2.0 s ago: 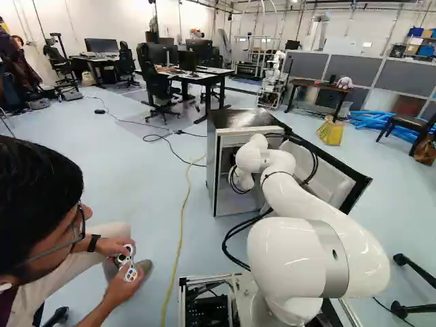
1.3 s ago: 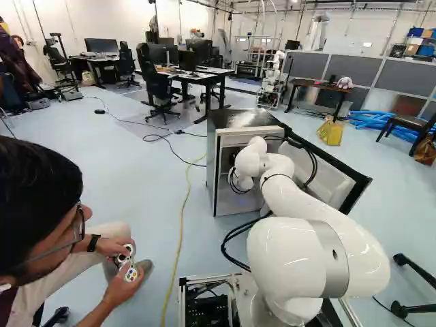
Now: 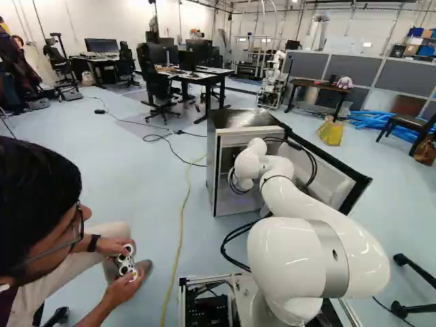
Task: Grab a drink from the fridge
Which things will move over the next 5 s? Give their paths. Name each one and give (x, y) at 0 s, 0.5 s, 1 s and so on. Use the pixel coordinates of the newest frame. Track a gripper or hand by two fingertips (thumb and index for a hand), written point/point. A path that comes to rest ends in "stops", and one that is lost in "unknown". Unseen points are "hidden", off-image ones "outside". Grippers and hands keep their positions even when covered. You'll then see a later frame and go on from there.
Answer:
robot's right gripper: (232, 153)/(241, 153) (233, 153)/(239, 153) (234, 153)/(239, 153) (234, 155)/(240, 155) (235, 157)/(241, 157) (236, 160)/(242, 160) (237, 164)/(243, 164) (239, 167)/(245, 168) (242, 168)/(243, 168) (241, 168)/(244, 168) (235, 168)/(250, 169)

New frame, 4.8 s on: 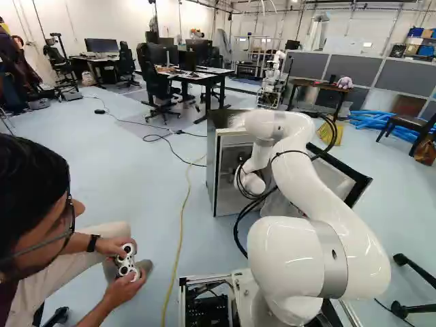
robot's right gripper: (236, 168)/(249, 169) (234, 169)/(252, 169) (234, 165)/(252, 165) (233, 163)/(251, 163) (232, 160)/(250, 161) (233, 160)/(249, 160) (235, 159)/(247, 159) (234, 159)/(247, 159) (234, 157)/(246, 157) (234, 156)/(246, 156) (237, 155)/(243, 155)

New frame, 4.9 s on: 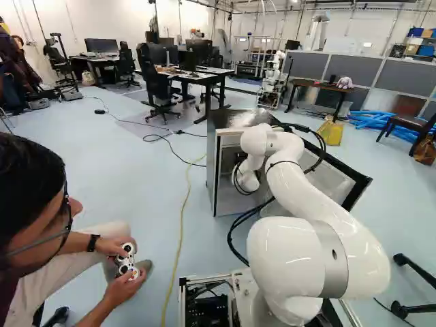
hand on the left: (127, 255)/(136, 249) (125, 256)/(136, 249) (123, 257)/(136, 249) (121, 258)/(135, 249) (113, 259)/(128, 250) (100, 261)/(118, 252) (90, 263)/(111, 252) (89, 263)/(109, 251) (91, 262)/(109, 252) (94, 261)/(109, 252) (94, 260)/(109, 252)
hand on the right: (131, 272)/(143, 269) (131, 272)/(143, 269) (131, 271)/(143, 269) (130, 270)/(142, 269) (121, 270)/(134, 271) (108, 271)/(122, 275) (97, 270)/(113, 278) stops
robot's right gripper: (237, 155)/(244, 155) (237, 154)/(243, 154) (238, 155)/(243, 155) (238, 159)/(244, 159) (238, 160)/(244, 160) (239, 160)/(245, 160) (241, 160)/(247, 161) (243, 161)/(251, 161) (245, 159)/(253, 159) (246, 153)/(254, 154) (247, 148)/(255, 148)

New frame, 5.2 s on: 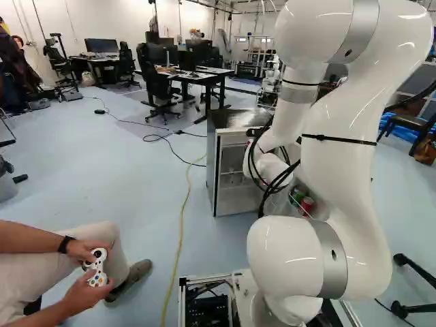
red soda can: (251, 149) (252, 144) (252, 139) (252, 135) (252, 130) (251, 123) (251, 119) hidden hidden hidden hidden
hand on the right: (94, 271)/(110, 280) (93, 270)/(111, 279) (93, 270)/(112, 278) (93, 270)/(111, 278) (93, 270)/(111, 277) (93, 270)/(111, 277) (93, 270)/(111, 277) (94, 269)/(111, 276) (94, 269)/(111, 276) (96, 271)/(111, 276) (98, 279)/(111, 275)
robot's right gripper: (248, 145)/(256, 146) (248, 139)/(257, 139) (249, 134)/(257, 135) (248, 132)/(257, 132) (248, 127)/(257, 127) (248, 119)/(257, 119) (247, 111)/(256, 111) (245, 111)/(253, 111) (243, 109)/(251, 109) (242, 111)/(250, 111) (242, 114)/(249, 114)

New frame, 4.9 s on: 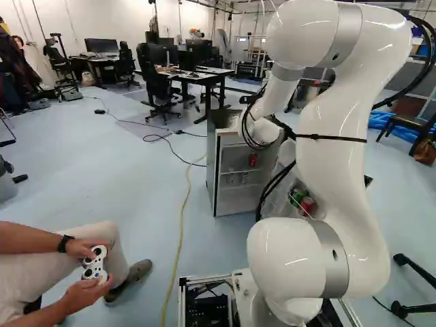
hand on the right: (98, 280)/(111, 275) (96, 277)/(111, 276) (94, 273)/(111, 276) (92, 270)/(110, 277) stops
robot's right gripper: (242, 114)/(249, 114) (237, 114)/(255, 114) (236, 117)/(259, 117) (239, 118)/(264, 117) (248, 120)/(274, 120) (257, 122)/(284, 124) (264, 125)/(292, 127) (270, 127)/(299, 131) (276, 130)/(306, 134) (282, 133)/(313, 138) (290, 135)/(323, 141)

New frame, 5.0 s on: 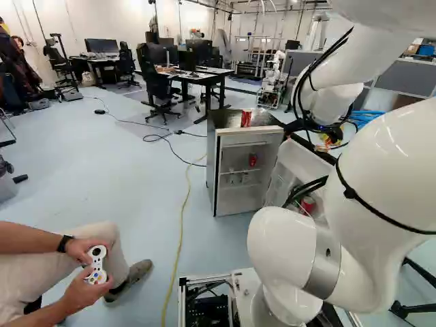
robot's right gripper: (290, 135)/(323, 141) (297, 137)/(333, 144) (302, 140)/(338, 148) (307, 140)/(342, 148) (312, 138)/(347, 146) (317, 138)/(352, 147) (322, 138)/(356, 150) (326, 139)/(358, 154) (319, 146)/(349, 162) (321, 145)/(349, 162) (326, 144)/(354, 161)

